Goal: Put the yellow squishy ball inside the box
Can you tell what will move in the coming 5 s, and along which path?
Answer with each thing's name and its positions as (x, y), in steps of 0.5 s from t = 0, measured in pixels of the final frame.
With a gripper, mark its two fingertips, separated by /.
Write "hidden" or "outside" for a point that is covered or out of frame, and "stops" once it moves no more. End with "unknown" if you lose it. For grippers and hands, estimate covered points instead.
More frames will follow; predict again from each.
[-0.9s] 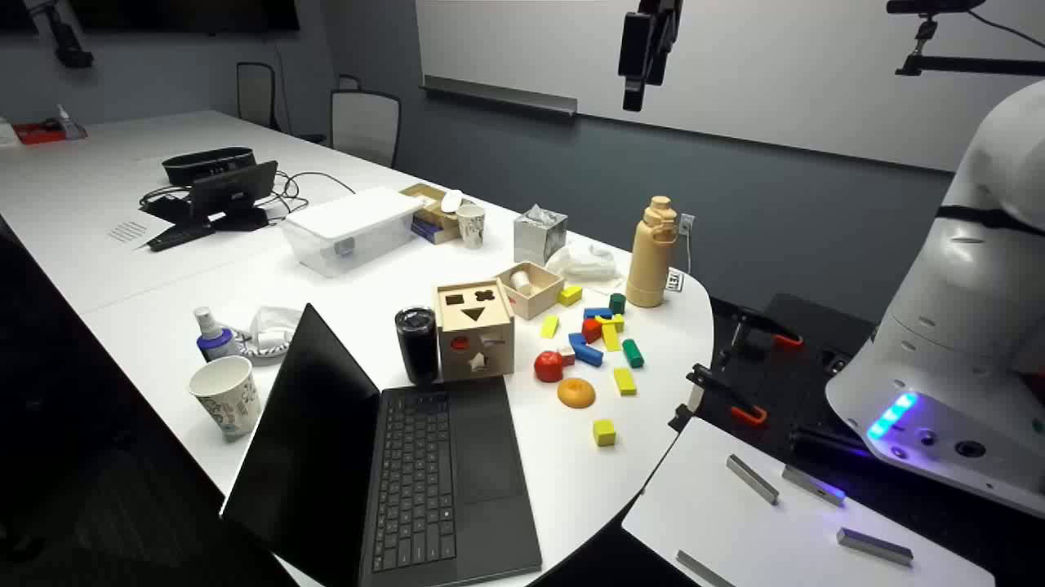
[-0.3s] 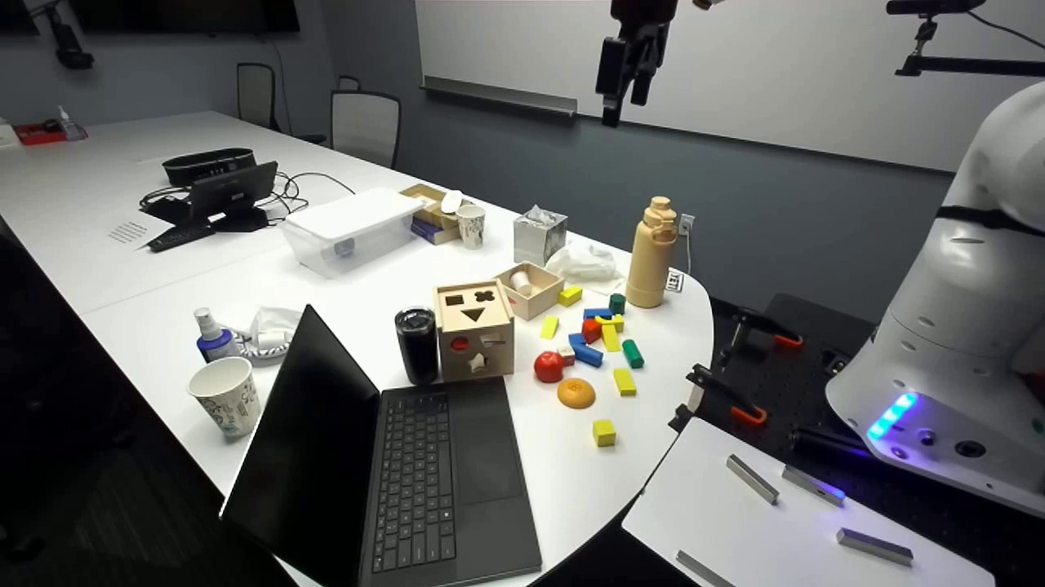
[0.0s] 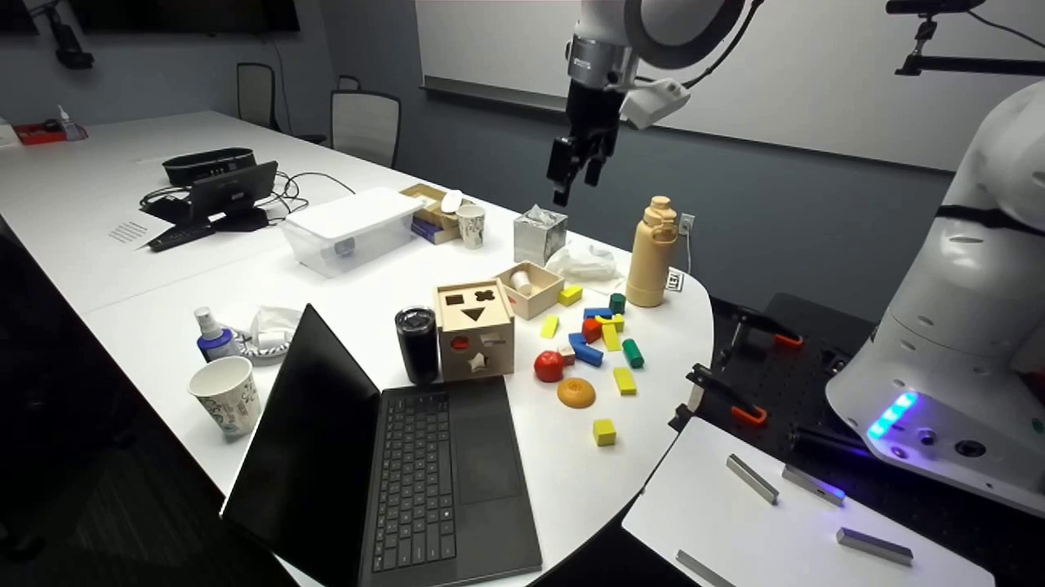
red toy tomato: (549, 367) (549, 367) (549, 367) (549, 367) (550, 369) (550, 371) (549, 371) (549, 351) (546, 283) (535, 230) (526, 227)
gripper: (587, 185)/(559, 204) (569, 285)/(541, 303) (548, 351)/(519, 368) (544, 368)/(513, 385) (550, 364)/(516, 379) (566, 363)/(531, 378) (561, 368)/(544, 375) (556, 358)/(541, 364) (554, 284)/(539, 288) (548, 225)/(534, 227) (526, 228)/(512, 230)

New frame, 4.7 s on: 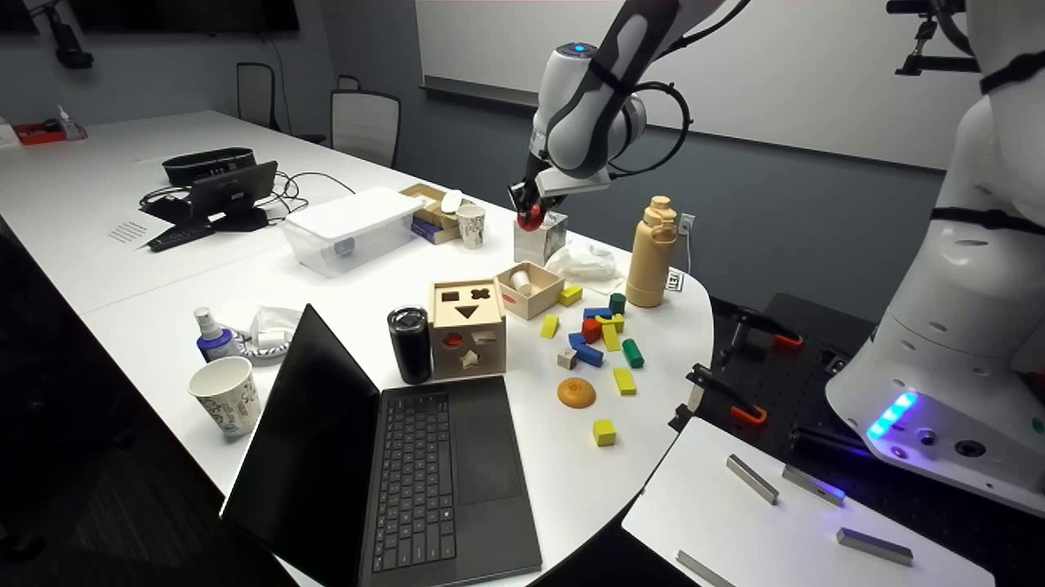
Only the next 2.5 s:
red toy tomato: (529, 217) (523, 236) (517, 256) (512, 274) (511, 289) (511, 289)
gripper: (538, 219)/(524, 222) (522, 243)/(509, 244) (524, 263)/(511, 264) (520, 272)/(504, 273) (517, 249)/(484, 252) (520, 238)/(482, 241)

